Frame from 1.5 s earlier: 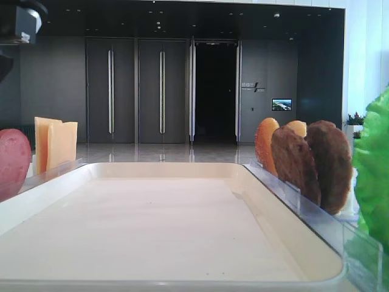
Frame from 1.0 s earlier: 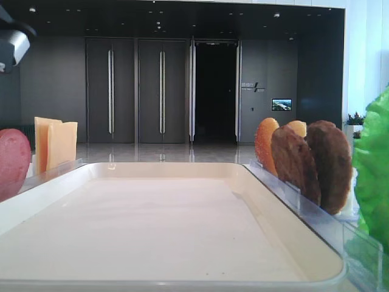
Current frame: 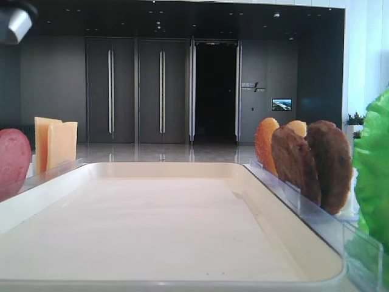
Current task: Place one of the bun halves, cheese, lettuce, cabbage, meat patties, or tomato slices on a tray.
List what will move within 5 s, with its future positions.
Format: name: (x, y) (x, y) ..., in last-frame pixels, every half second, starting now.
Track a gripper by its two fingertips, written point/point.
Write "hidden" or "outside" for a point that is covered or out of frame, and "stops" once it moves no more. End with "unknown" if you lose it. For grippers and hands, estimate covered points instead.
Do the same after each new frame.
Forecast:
toasted bun half with pale cut face: hidden (2, 44) (6, 45) (78, 28) (149, 11) (185, 30) (175, 94) (165, 158) (153, 181) (148, 188) (143, 193)
black robot gripper: outside outside outside outside outside outside outside (161, 143)/(141, 172) (152, 160)/(130, 186) (147, 168)/(125, 193) (142, 175)/(120, 198)

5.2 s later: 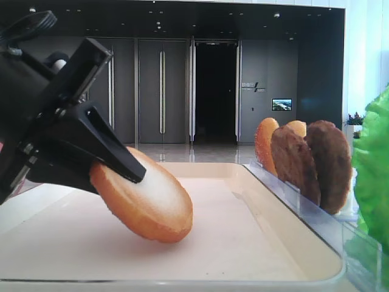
toasted bun half with pale cut face: (142, 195) (140, 197) (139, 199) (135, 202) (134, 204) (132, 206) (129, 208) (127, 213) (124, 221) (122, 229) (121, 231)
black robot gripper: (141, 177)/(119, 200) (143, 174)/(116, 203) (145, 172)/(114, 205) (151, 163)/(109, 211) (153, 161)/(107, 215) (147, 162)/(100, 218) (136, 164)/(87, 217) (114, 144)/(66, 189) (81, 104)/(37, 139) (48, 64)/(8, 88) outside

